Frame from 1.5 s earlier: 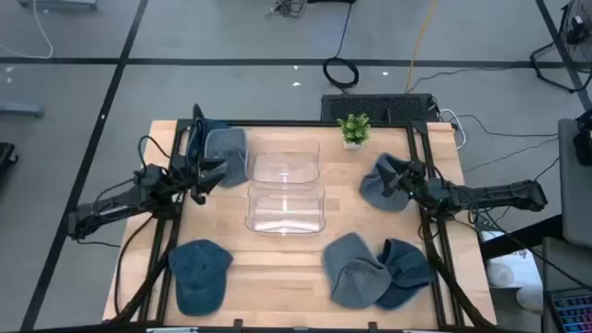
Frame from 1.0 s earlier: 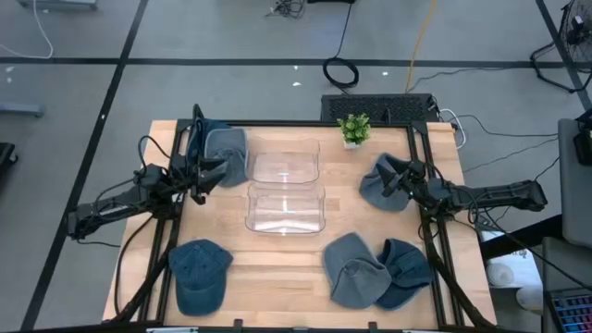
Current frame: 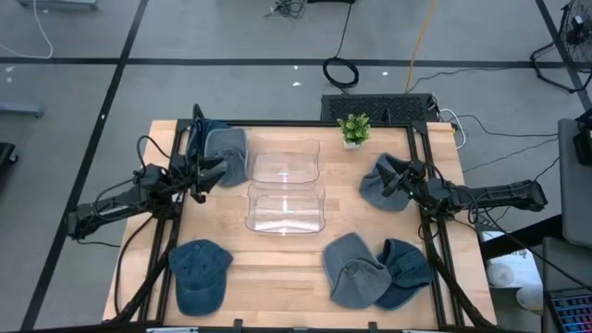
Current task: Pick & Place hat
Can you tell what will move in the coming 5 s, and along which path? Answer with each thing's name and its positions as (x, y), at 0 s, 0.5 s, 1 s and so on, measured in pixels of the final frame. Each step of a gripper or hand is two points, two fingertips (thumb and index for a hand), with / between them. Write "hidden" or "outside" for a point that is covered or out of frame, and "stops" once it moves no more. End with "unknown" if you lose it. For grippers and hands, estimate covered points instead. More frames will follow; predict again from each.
robot's left gripper: (225, 160)/(226, 173) (226, 163)/(226, 176) (217, 159)/(216, 172) (215, 144)/(216, 156) (214, 134)/(220, 145) (211, 122)/(224, 128) (214, 119)/(229, 123) (204, 129)/(220, 130) (195, 115)/(213, 115) (192, 109)/(210, 109) (182, 118)/(200, 120)

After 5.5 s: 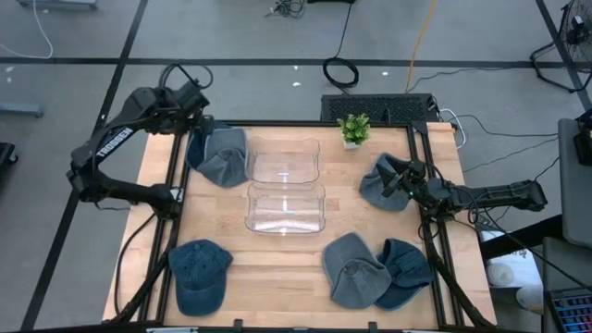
gray baseball cap: (224, 157) (224, 157) (224, 157) (224, 157) (224, 157) (227, 158) (231, 158) (232, 149) (228, 145) (223, 142) (219, 129)
human hand: outside outside outside (172, 331)/(157, 330) (173, 330)/(164, 325) (162, 330)/(170, 325) (169, 329)/(166, 323) outside outside outside outside
robot's left gripper: (178, 128)/(196, 129) (185, 140)/(202, 140) (193, 149)/(209, 148) (199, 146)/(214, 145) (202, 148)/(216, 148) (212, 147)/(217, 147) (218, 147)/(218, 147) (217, 136)/(217, 136) (209, 133)/(209, 133) (204, 130)/(205, 130) (202, 121)/(202, 121)

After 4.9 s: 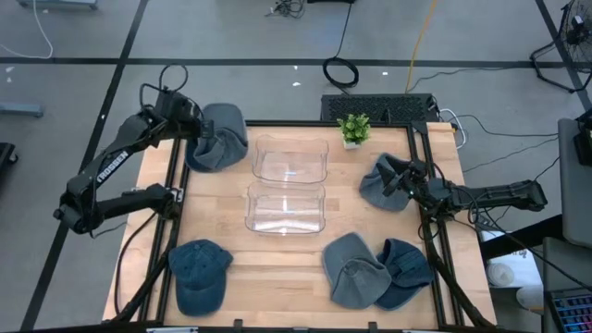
gray baseball cap: (221, 137) (213, 95) (196, 66) (206, 58) (216, 50) (239, 60) (263, 72) (292, 95) (301, 102) (304, 97) (314, 107)
robot's left gripper: (203, 125)/(203, 125) (190, 88)/(190, 89) (171, 62)/(171, 62) (172, 48)/(173, 48) (191, 45)/(191, 45) (208, 46)/(208, 47) (239, 56)/(239, 56) (271, 70)/(271, 71) (282, 76)/(283, 76) (276, 71)/(276, 71) (291, 85)/(291, 86)
robot's right gripper: (377, 164)/(385, 158) (378, 162)/(385, 158) (390, 147)/(397, 141) (407, 119)/(416, 109) (402, 92)/(415, 80) (379, 79)/(395, 64) (356, 85)/(373, 68) (341, 91)/(353, 75) (336, 98)/(346, 82) (337, 99)/(347, 83) (330, 106)/(340, 88)

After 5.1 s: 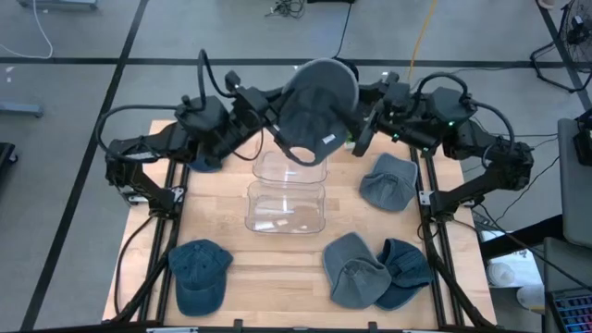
gray baseball cap: (316, 110) (317, 114) (334, 105) (322, 118) (340, 163) (344, 164) (339, 170) (335, 176) (333, 172) (322, 146) (278, 90)
robot's left gripper: (291, 86)/(291, 86) (291, 88)/(295, 93) (270, 86)/(277, 96) (260, 81)/(265, 92) (261, 96)/(259, 101) (272, 113)/(268, 112) (296, 133)/(292, 130) (300, 150)/(294, 146) (297, 139)/(297, 139) (287, 111)/(286, 111) (260, 63)/(259, 62)
robot's right gripper: (330, 105)/(339, 88) (337, 93)/(337, 93) (353, 84)/(353, 83) (346, 112)/(346, 112) (374, 151)/(374, 151) (378, 155)/(378, 155) (368, 160)/(368, 160) (367, 161)/(367, 161) (364, 164)/(364, 164) (354, 137)/(355, 129) (360, 146)/(361, 133)

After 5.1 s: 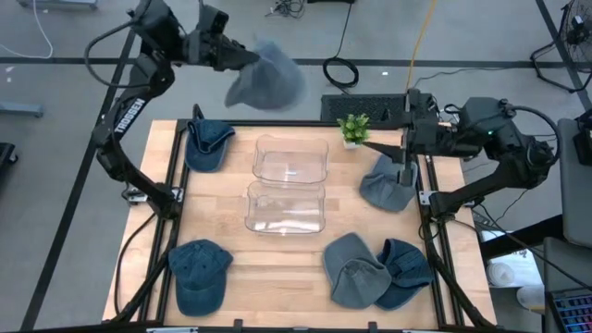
gray baseball cap: (267, 78) (270, 93) (258, 105) (254, 126) (264, 148) (267, 155) stops
robot's left gripper: (257, 57)/(256, 57) (255, 59)/(255, 59) (257, 81)/(258, 81) (260, 106)/(261, 106) (265, 126)/(266, 126) (265, 138)/(266, 139) (263, 135)/(271, 139) (255, 121)/(266, 124) (246, 90)/(247, 100) (212, 84)/(207, 103) (210, 91)/(204, 109)
robot's right gripper: (362, 143)/(363, 130) (361, 108)/(368, 93) (349, 113)/(366, 88) (341, 115)/(358, 91) (341, 114)/(359, 90) (341, 114)/(359, 90) (341, 114)/(359, 90) (342, 114)/(360, 91) (338, 126)/(354, 104) (341, 146)/(353, 124) (358, 142)/(371, 125)

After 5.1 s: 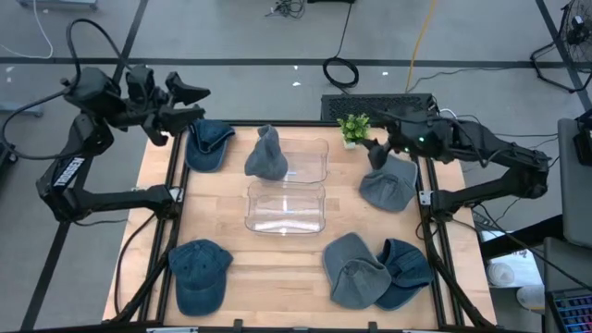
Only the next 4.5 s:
gray baseball cap: (388, 182) (388, 182) (388, 182) (388, 182) (388, 182) (388, 182) (389, 182) (387, 179) (383, 173) (381, 166)
robot's left gripper: (211, 93)/(204, 110) (211, 93)/(205, 111) (211, 100)/(202, 119) (211, 104)/(200, 126) (211, 106)/(199, 127) (211, 106)/(200, 126) (211, 106)/(200, 126) (214, 107)/(204, 125) stops
robot's right gripper: (359, 139)/(373, 124) (359, 141)/(377, 136) (358, 150)/(378, 151) (368, 159)/(387, 163) (366, 167)/(383, 172) (369, 164)/(384, 168) (376, 166)/(377, 166) (374, 164)/(374, 164) (375, 160)/(375, 160) (374, 155)/(374, 155)

